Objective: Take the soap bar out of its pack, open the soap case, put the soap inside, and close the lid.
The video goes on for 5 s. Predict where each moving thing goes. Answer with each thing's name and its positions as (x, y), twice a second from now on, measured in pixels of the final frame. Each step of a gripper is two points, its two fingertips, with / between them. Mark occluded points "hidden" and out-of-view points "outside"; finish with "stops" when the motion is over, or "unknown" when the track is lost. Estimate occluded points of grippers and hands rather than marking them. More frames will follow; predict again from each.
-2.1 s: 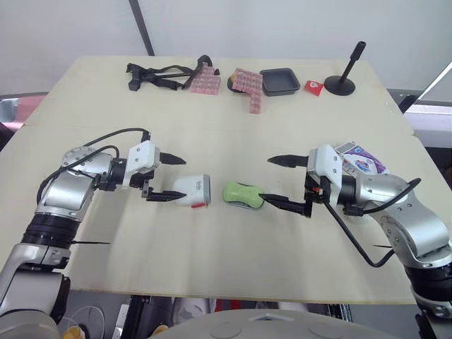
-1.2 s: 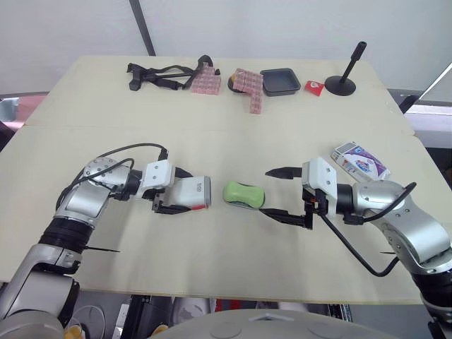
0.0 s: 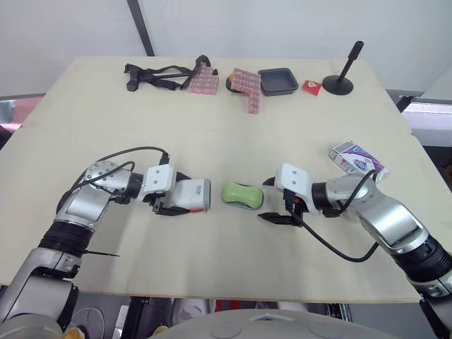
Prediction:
white soap case body with red strap: (191, 195) (192, 197) (192, 195) (192, 195) (189, 193) (186, 191) (186, 192) (187, 192) (191, 192) (198, 192) (206, 192)
grey soap tray insert: (242, 198) (242, 198) (241, 197) (237, 193) (236, 193) (235, 193) (234, 193) (234, 194) (236, 194) (241, 195) (246, 195)
left gripper: (192, 180)/(190, 211) (194, 182)/(191, 213) (194, 180)/(193, 211) (194, 180)/(193, 211) (190, 178)/(190, 210) (187, 177)/(186, 208) (187, 178)/(187, 209) (188, 179)/(188, 210) (192, 178)/(192, 209) (199, 178)/(198, 209) (206, 177)/(205, 209)
right gripper: (262, 184)/(257, 215) (258, 184)/(251, 214) (254, 182)/(247, 211) (258, 188)/(254, 203) (254, 184)/(251, 205) (251, 180)/(248, 208) (245, 177)/(242, 207) (240, 179)/(238, 208) (242, 181)/(241, 208) (248, 182)/(247, 208) (253, 183)/(253, 208)

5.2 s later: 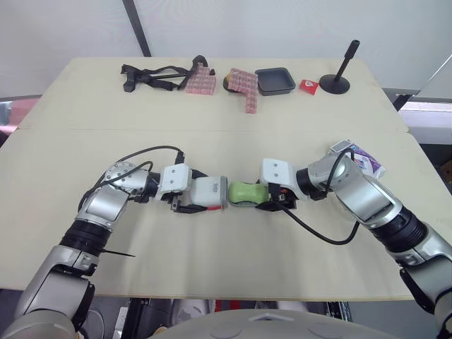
white soap case body with red strap: (208, 192) (222, 188) (232, 185) (232, 185) (234, 183) (237, 181) (229, 181) (222, 181) (218, 181) (219, 182) (224, 186)
green soap bar: (249, 193) (249, 188) (247, 184) (237, 185) (240, 183) (242, 181) (235, 181) (227, 180) (224, 180) (226, 182) (231, 185)
grey soap tray insert: (248, 196) (249, 191) (247, 186) (238, 186) (241, 184) (244, 182) (236, 182) (228, 182) (225, 182) (227, 183) (232, 186)
white soap case lid: (353, 206) (354, 206) (356, 206) (359, 208) (359, 208) (359, 208) (360, 208) (360, 208) (362, 210) (364, 212) hidden
left gripper: (209, 177)/(208, 208) (222, 173)/(222, 204) (233, 170)/(233, 201) (232, 171)/(232, 202) (234, 169)/(235, 200) (237, 167)/(238, 198) (229, 167)/(230, 198) (222, 167)/(222, 198) (218, 167)/(218, 199) (220, 168)/(220, 200) (225, 171)/(225, 204)
right gripper: (256, 183)/(255, 208) (255, 178)/(254, 202) (258, 174)/(258, 199) (272, 174)/(273, 203) (267, 177)/(267, 194) (262, 180)/(262, 185) (269, 176)/(264, 183) (275, 172)/(266, 181) (267, 178)/(259, 185) (245, 188)/(241, 188) (240, 189)/(232, 185)

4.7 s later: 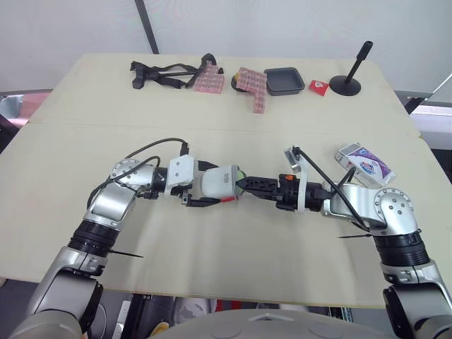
white soap case body with red strap: (220, 183) (227, 188) (230, 188) (228, 186) (238, 179) (256, 170) (266, 166) (254, 171) (256, 174) stops
green soap bar: (226, 182) (234, 186) (237, 186) (235, 184) (245, 178) (263, 168) (271, 164) (258, 169) (259, 172) stops
grey soap tray insert: (227, 184) (235, 188) (238, 188) (237, 186) (247, 179) (265, 169) (273, 162) (258, 167) (259, 170) stops
left gripper: (220, 168)/(221, 201) (228, 172)/(228, 206) (230, 172)/(230, 206) (229, 170)/(229, 204) (222, 167)/(223, 200) (210, 162)/(213, 194) (225, 155)/(230, 184) (250, 154)/(256, 186) (256, 156)/(261, 189) (257, 160)/(262, 185) (257, 163)/(261, 185)
right gripper: (241, 186)/(235, 183) (239, 191)/(230, 186) (237, 195)/(227, 190) (237, 193)/(229, 189) (246, 187)/(240, 184) (262, 179)/(256, 177) (273, 172)/(270, 179) (261, 177)/(260, 182) (263, 179)/(261, 185) stops

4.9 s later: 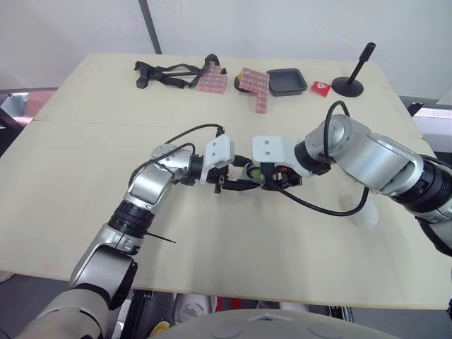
white soap case body with red strap: (258, 176) (259, 177) (253, 178) (248, 179) (245, 180) (246, 181) (247, 182) (247, 182) (248, 182) (254, 182) (264, 182)
green soap bar: (261, 174) (261, 176) (255, 176) (249, 176) (245, 178) (246, 179) (247, 179) (247, 179) (248, 180) (254, 181) (264, 181)
grey soap tray insert: (261, 172) (261, 174) (255, 174) (248, 174) (245, 176) (245, 177) (246, 177) (246, 177) (247, 178) (253, 178) (264, 179)
white soap case lid: (364, 211) (364, 211) (364, 211) (364, 212) (366, 212) (369, 214) (369, 214) (368, 212) (354, 208) (327, 196) (297, 180)
left gripper: (256, 162)/(261, 185) (258, 164)/(262, 186) (251, 165)/(256, 186) (244, 166)/(250, 186) (241, 168)/(246, 188) (243, 169)/(246, 190) (243, 169)/(247, 190) (244, 169)/(247, 190) (244, 169)/(248, 190) (250, 169)/(254, 191) (261, 170)/(264, 192)
right gripper: (262, 182)/(261, 188) (263, 183)/(261, 189) (281, 175)/(277, 189) (300, 167)/(293, 189) (323, 166)/(316, 193) (349, 179)/(344, 205) (361, 193)/(356, 219) (362, 198)/(358, 221) (354, 198)/(349, 218) (330, 187)/(327, 208) (301, 170)/(299, 192)

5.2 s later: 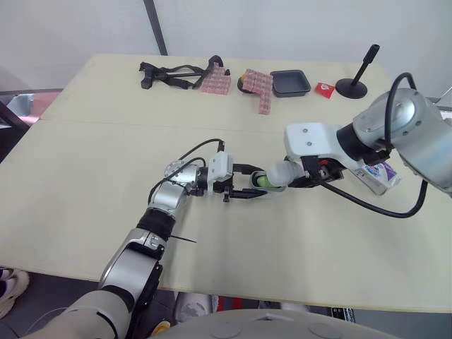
white soap case lid: (285, 173) (281, 174) (277, 174) (273, 175) stops
right gripper: (289, 163)/(287, 186) (285, 164)/(283, 186) (281, 165)/(279, 186) (278, 165)/(276, 187) (278, 162)/(276, 191) (304, 156)/(302, 188) (293, 149)/(291, 167) (275, 148)/(272, 152) (271, 165)/(269, 169) stops

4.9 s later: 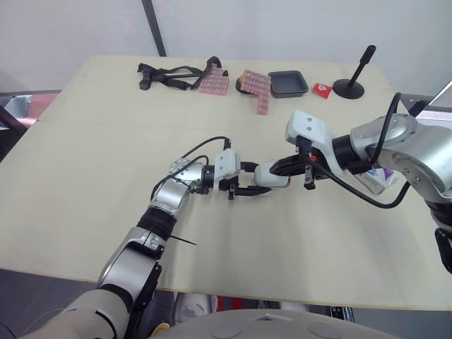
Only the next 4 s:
white soap case body with red strap: (271, 179) (271, 180) (271, 181) (266, 181) (251, 183) (255, 197) (261, 206) stops
white soap case lid: (272, 175) (272, 177) (271, 177) (267, 175) (251, 164) (256, 171) (263, 180) (263, 182) (263, 184)
left gripper: (268, 168)/(271, 189) (268, 169)/(271, 190) (268, 169)/(271, 191) (264, 169)/(266, 188) (250, 168)/(253, 177) (256, 180)/(259, 183) (249, 179)/(255, 186) (226, 164)/(235, 180) (212, 155)/(224, 176)
right gripper: (271, 167)/(269, 171) (273, 168)/(271, 171) (274, 164)/(271, 169) (277, 151)/(273, 166) (297, 163)/(289, 190) (306, 169)/(296, 201) (305, 169)/(295, 201) (303, 168)/(292, 198) (302, 167)/(290, 197)

